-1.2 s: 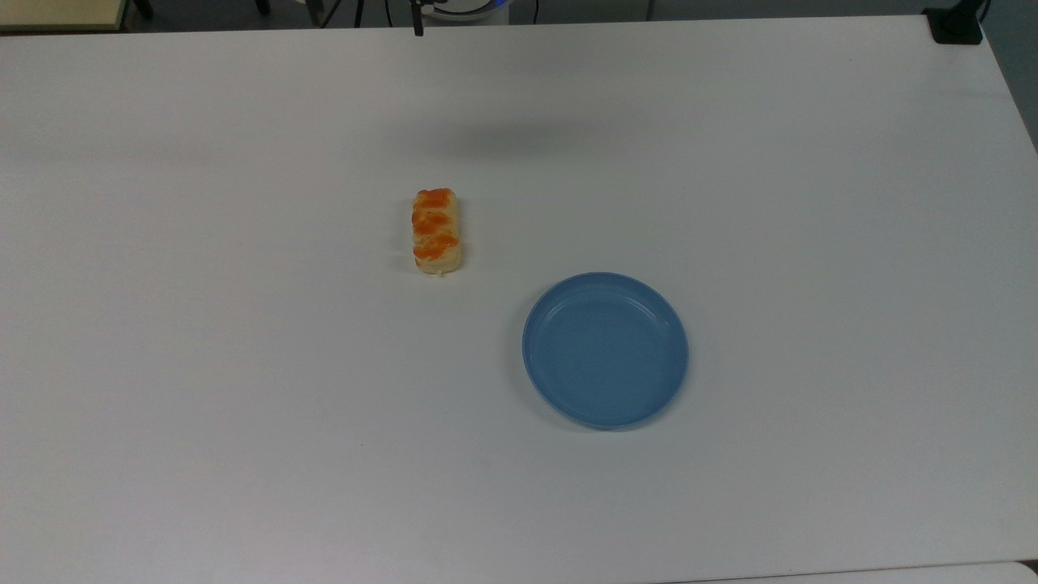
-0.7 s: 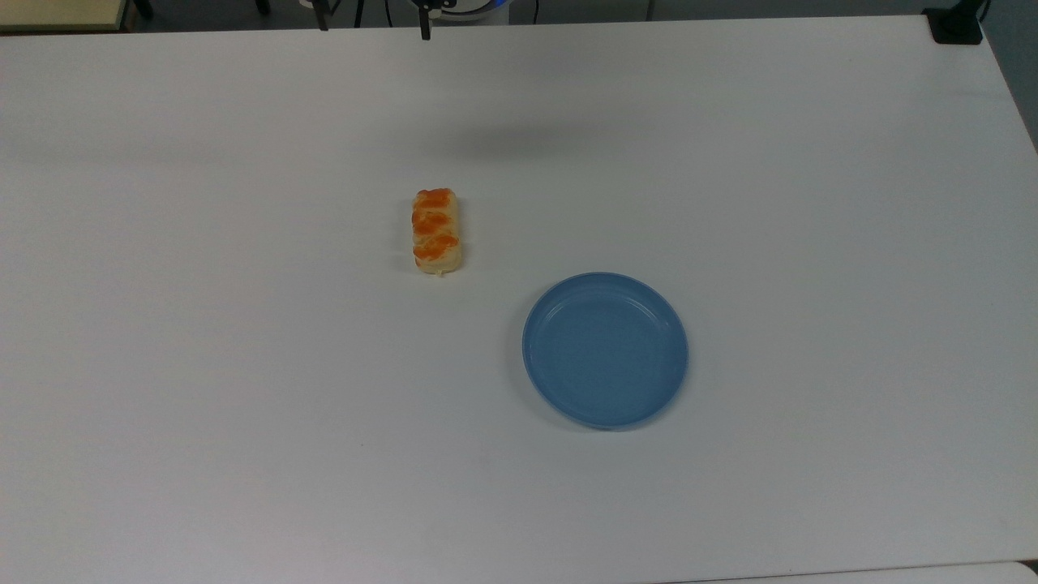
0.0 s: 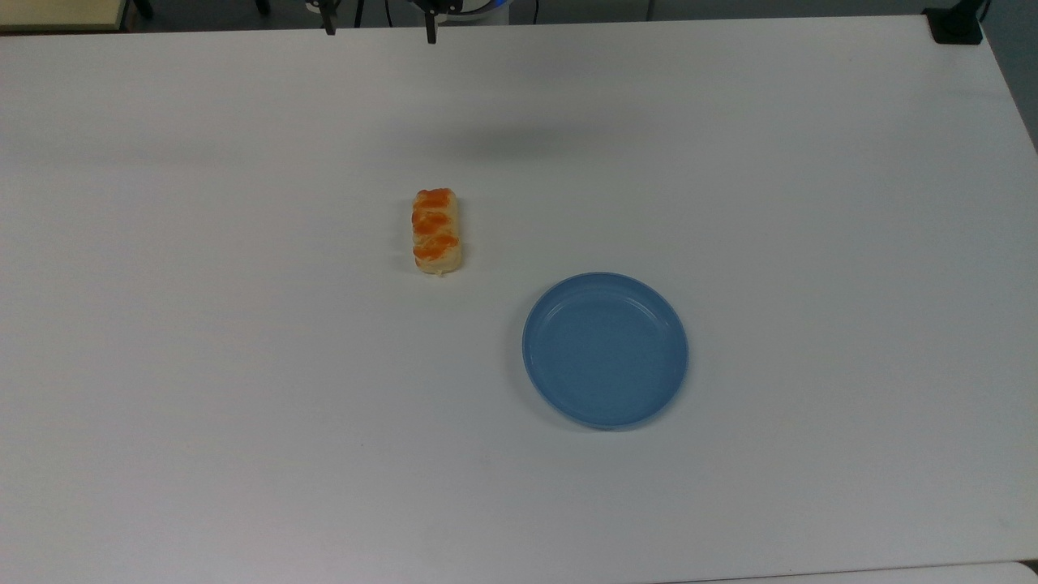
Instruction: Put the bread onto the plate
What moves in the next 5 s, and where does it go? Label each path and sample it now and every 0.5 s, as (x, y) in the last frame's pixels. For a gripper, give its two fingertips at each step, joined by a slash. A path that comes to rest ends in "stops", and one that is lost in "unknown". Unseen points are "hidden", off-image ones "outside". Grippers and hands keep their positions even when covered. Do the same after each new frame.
golden bread roll: (436, 232) (436, 232) (436, 232) (436, 232) (436, 232) (437, 232) (441, 230) (429, 203) (468, 177) (537, 253) (583, 324)
black robot gripper: (331, 34)/(431, 42) (332, 36)/(433, 44) (342, 38)/(443, 46) (361, 54)/(458, 61) (386, 140)/(473, 143) (395, 221)/(468, 218) (419, 231)/(463, 230) (407, 201)/(450, 199) (445, 173)/(488, 171) (513, 249)/(559, 248) (557, 321)/(614, 323)

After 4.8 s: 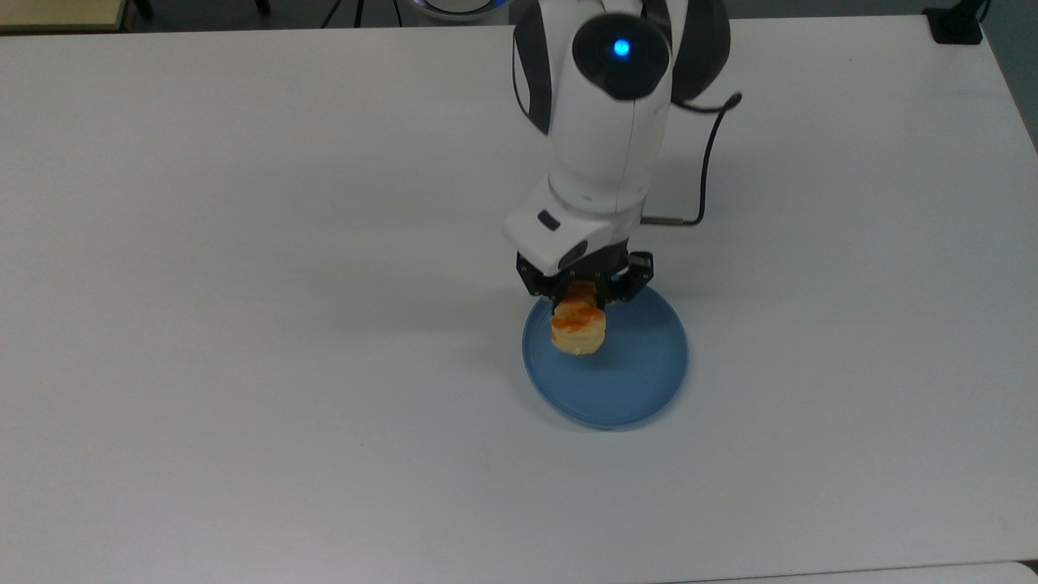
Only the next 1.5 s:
golden bread roll: (579, 313) (588, 338) stops
black robot gripper: (555, 310)/(602, 310) (559, 335)/(630, 338) (500, 243)/(589, 254) (369, 97)/(467, 100)

